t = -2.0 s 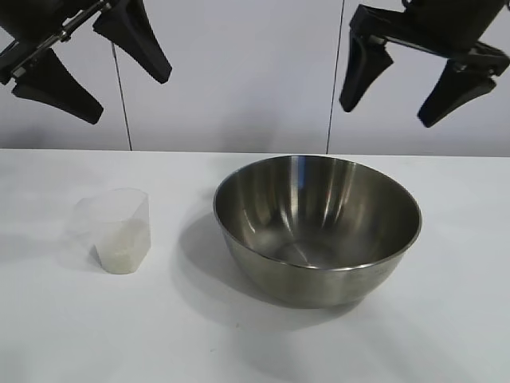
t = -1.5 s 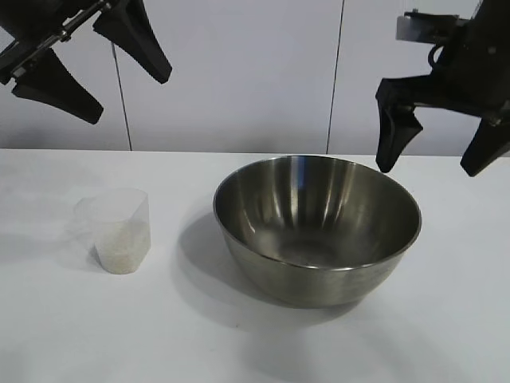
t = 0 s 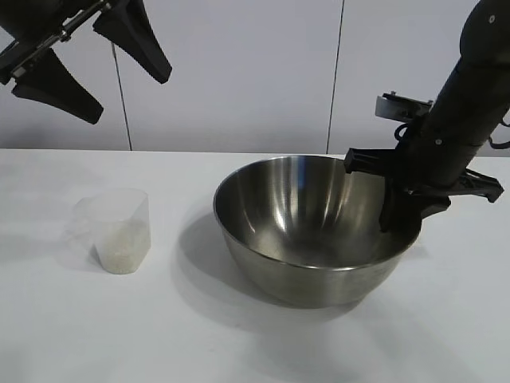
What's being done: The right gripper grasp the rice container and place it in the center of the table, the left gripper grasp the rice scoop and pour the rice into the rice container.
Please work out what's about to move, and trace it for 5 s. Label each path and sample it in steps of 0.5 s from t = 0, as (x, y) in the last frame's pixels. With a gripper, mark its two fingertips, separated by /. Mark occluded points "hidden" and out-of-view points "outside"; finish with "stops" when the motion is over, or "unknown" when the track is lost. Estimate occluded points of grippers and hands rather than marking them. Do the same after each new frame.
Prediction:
stainless steel bowl: (317, 229) (312, 216) (300, 205) (265, 220) (260, 243) stops
robot's left gripper: (107, 118)/(149, 94) (107, 118)/(149, 94) (107, 118)/(149, 94) (107, 118)/(149, 94) (107, 118)/(150, 93) (108, 114)/(150, 89) (109, 109)/(151, 85) (110, 103)/(152, 80) (111, 94)/(153, 70) outside outside/(30, 63)
robot's right gripper: (391, 238)/(392, 238) (392, 219)/(393, 219) (381, 204)/(382, 204) (349, 235)/(350, 236) (341, 243)/(350, 246) (313, 170)/(361, 187) (334, 107)/(384, 119) (358, 100)/(409, 116) stops

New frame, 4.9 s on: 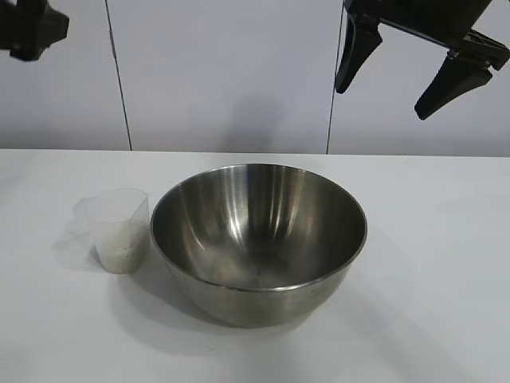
clear plastic rice scoop: (117, 229) (117, 229) (117, 229) (117, 229) (117, 229) (117, 229) (117, 229) (118, 229) (119, 226) (106, 222) (105, 207)
robot's left gripper: outside/(35, 53) outside/(41, 180) (13, 247)/(57, 264) (27, 242)/(69, 258) (33, 260)/(74, 276) (45, 251)/(85, 266) (55, 239)/(95, 253) (58, 226)/(98, 240) (62, 219)/(96, 224) (82, 221)/(88, 222) (95, 184)/(95, 184)
robot's right gripper: (357, 100)/(408, 116) (359, 100)/(409, 116) (360, 101)/(411, 116) (360, 101)/(411, 116) (361, 101)/(411, 116) (361, 101)/(412, 116) (361, 101)/(412, 116) (361, 101)/(411, 116) (361, 101)/(411, 116) (360, 104)/(411, 119) (356, 117)/(405, 131)

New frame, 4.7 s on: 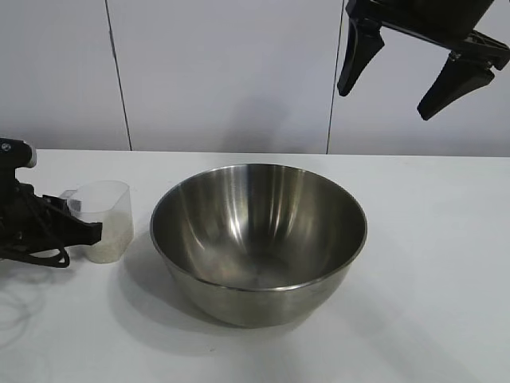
clear plastic rice scoop: (101, 220) (109, 200) (155, 194) (201, 188) (248, 182) (246, 180) (246, 179) (246, 179) hidden hidden (168, 61)
robot's left gripper: (89, 222)/(90, 222) (99, 158)/(100, 158) (146, 86)/(146, 86) (250, 120)/(250, 120) (276, 140)/(276, 140) (292, 142)/(292, 142) (294, 142)/(294, 142) (307, 51)/(307, 51) (242, 17)/(243, 17) outside (99, 88)/(100, 89)
robot's right gripper: (358, 120)/(408, 133) (356, 117)/(405, 131) (356, 117)/(404, 130) (358, 108)/(406, 121) (359, 110)/(407, 122) (359, 109)/(406, 121) (359, 108)/(406, 120) (359, 108)/(406, 120) (355, 105)/(402, 118) (352, 103)/(398, 117) (351, 102)/(398, 116)

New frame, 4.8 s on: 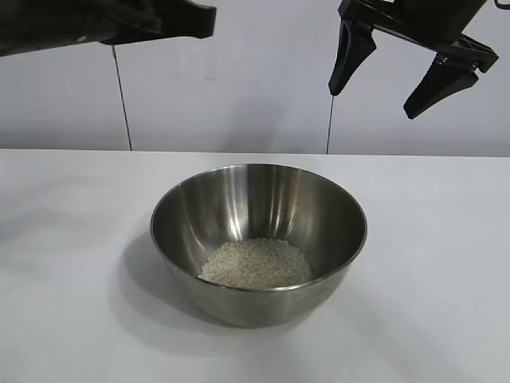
clear plastic rice scoop: (199, 36) (105, 114) (116, 168) (116, 203) (114, 213) (118, 221) (122, 232) (131, 233) (136, 235) stops
robot's left gripper: (124, 58)/(124, 58) (96, 128)/(97, 128) (112, 180)/(112, 180) (102, 203)/(102, 203) (107, 208)/(108, 208) (107, 222)/(108, 222) (102, 239)/(110, 243) (83, 246)/(115, 259) (29, 230)/(70, 241) outside/(44, 111) (95, 79)/(140, 50)
robot's right gripper: (351, 102)/(398, 116) (349, 101)/(396, 116) (346, 98)/(392, 114) (345, 97)/(391, 113) (342, 94)/(387, 111) (340, 92)/(386, 110) (340, 92)/(385, 110) (339, 92)/(385, 110) (339, 92)/(384, 110) (338, 91)/(383, 110) (332, 90)/(379, 112)

